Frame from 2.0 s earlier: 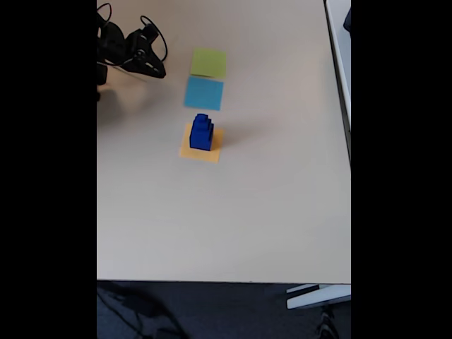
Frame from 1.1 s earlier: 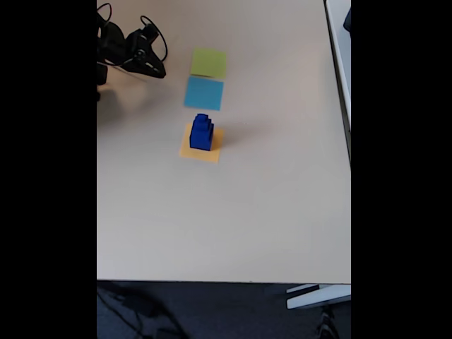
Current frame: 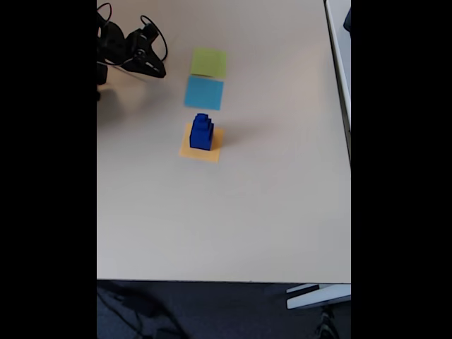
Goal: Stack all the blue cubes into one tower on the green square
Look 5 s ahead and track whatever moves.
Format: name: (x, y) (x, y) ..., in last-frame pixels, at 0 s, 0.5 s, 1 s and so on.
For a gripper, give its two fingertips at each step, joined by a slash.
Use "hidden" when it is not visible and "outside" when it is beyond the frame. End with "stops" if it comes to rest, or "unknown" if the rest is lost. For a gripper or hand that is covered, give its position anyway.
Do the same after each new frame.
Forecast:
gripper: (163, 79)/(163, 79) (163, 79)/(163, 79) (163, 79)/(163, 79) (163, 79)/(163, 79) (163, 79)/(163, 79) (163, 79)/(163, 79) (166, 77)/(166, 77) (181, 59)/(181, 59) (183, 46)/(183, 46) (184, 44)/(184, 44) (182, 49)/(182, 49)

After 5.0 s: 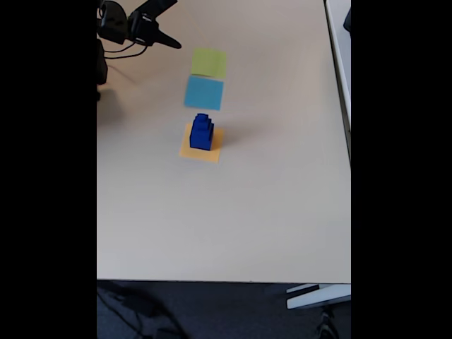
gripper: (182, 49)/(182, 49) (183, 53)/(183, 53) (188, 61)/(188, 61) (187, 67)/(187, 67) (186, 68)/(186, 69) (186, 67)/(186, 67) (187, 69)/(187, 69) (189, 68)/(189, 68) (197, 76)/(197, 76) (198, 85)/(197, 86) (199, 94)/(199, 94)

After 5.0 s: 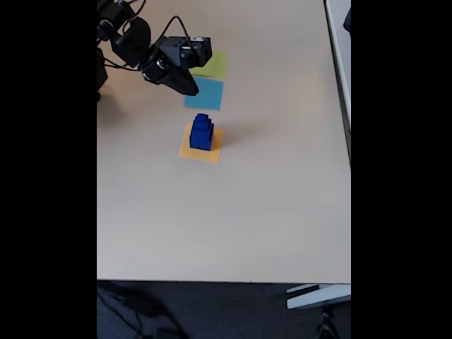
gripper: (199, 94)/(199, 94) (200, 95)/(197, 100) (201, 96)/(196, 106) (205, 103)/(198, 116) (209, 108)/(202, 121) (210, 109)/(205, 122) (211, 110)/(206, 121) stops

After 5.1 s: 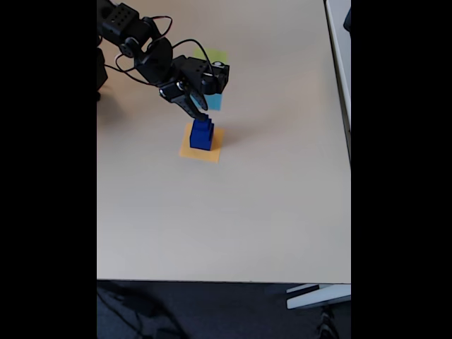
tiny blue cube: (205, 117) (203, 113) (201, 109) (205, 97) (213, 80) (218, 77) (210, 81) (207, 87) (205, 90) stops
gripper: (209, 112)/(206, 119) (208, 112)/(207, 115) (205, 109)/(204, 111) (210, 99)/(210, 100) (216, 77)/(216, 79) (226, 74)/(225, 76) (214, 83)/(214, 85) (212, 85)/(212, 87) (208, 89)/(208, 90) (208, 93)/(208, 95) (214, 89)/(211, 101)

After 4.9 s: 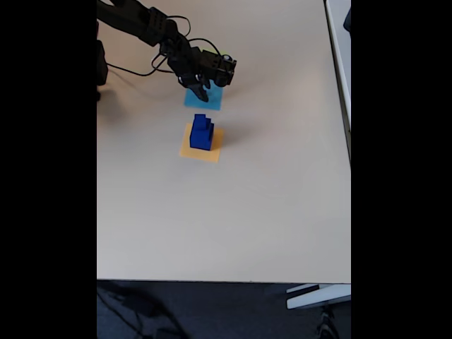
gripper: (211, 91)/(209, 100) (241, 65)/(240, 83) (231, 90)/(228, 114) (219, 103)/(215, 126) (210, 107)/(206, 127) (205, 115)/(202, 134) (203, 115)/(200, 135) (201, 118)/(198, 136) (200, 119)/(199, 134) (201, 118)/(200, 127) (201, 117)/(201, 123)

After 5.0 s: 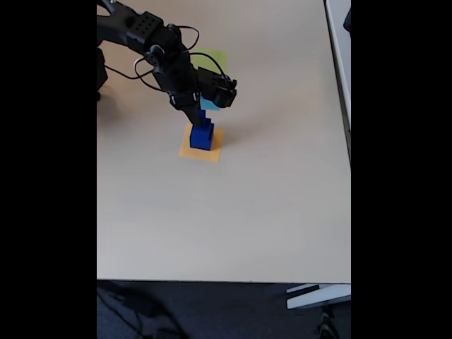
small blue cube: (200, 118) (214, 87) (229, 57) (220, 38) (211, 42) (210, 53) (213, 55) (212, 55) (210, 56) stops
gripper: (201, 117)/(201, 123) (217, 108)/(217, 113) (236, 62)/(235, 68) (220, 36)/(220, 41) (210, 44)/(210, 49) (211, 53)/(211, 58) (215, 55)/(215, 60) (214, 55)/(213, 60) (210, 58)/(208, 63) (210, 58)/(208, 69) (221, 49)/(219, 63)

